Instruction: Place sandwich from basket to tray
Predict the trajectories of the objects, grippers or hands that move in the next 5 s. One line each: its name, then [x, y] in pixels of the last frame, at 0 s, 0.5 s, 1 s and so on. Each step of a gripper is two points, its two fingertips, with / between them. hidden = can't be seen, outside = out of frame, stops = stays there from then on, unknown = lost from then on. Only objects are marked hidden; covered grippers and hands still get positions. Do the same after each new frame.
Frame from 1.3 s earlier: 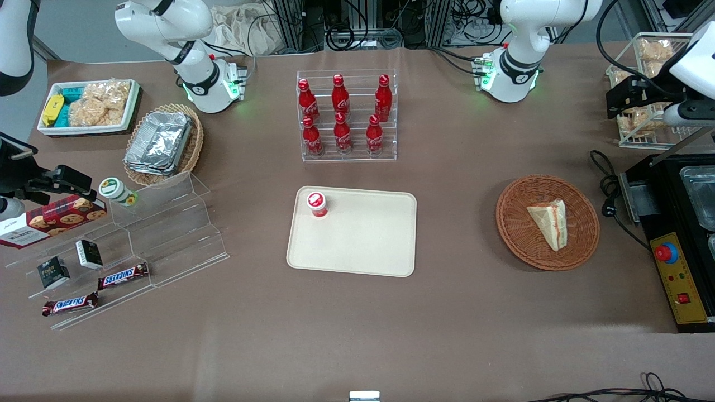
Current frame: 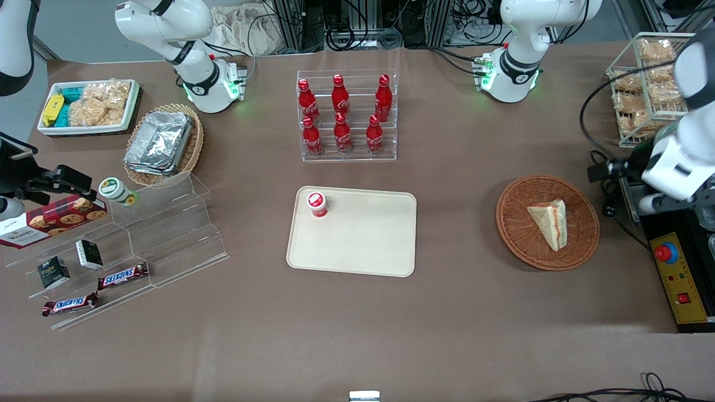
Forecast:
wrapped triangular sandwich: [551, 222] [551, 222] [551, 222] [551, 222] [551, 222] [550, 223] [548, 226] [552, 196] [514, 170] [437, 190] [400, 228]
gripper: [591, 183]/[632, 176] [576, 214]/[608, 201] [558, 222]/[584, 208] [551, 227]/[576, 213] [550, 232]/[572, 217] [543, 235]/[564, 219] [542, 232]/[552, 224] [546, 213]/[559, 208] [502, 160]/[518, 157] [423, 181]/[438, 180] [391, 223]/[404, 223]

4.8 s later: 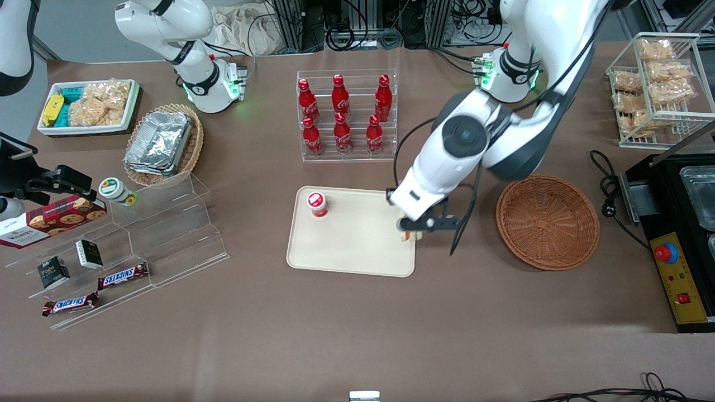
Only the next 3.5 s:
wrapped triangular sandwich: [407, 223] [391, 235] hidden hidden hidden hidden [390, 236] [390, 236]
gripper: [400, 211]/[414, 211] [382, 228]/[394, 229] [383, 234]/[395, 235] [377, 238]/[404, 239] [411, 244]/[446, 234] [492, 228]/[532, 215] [566, 196]/[611, 189] [616, 145]/[664, 141]

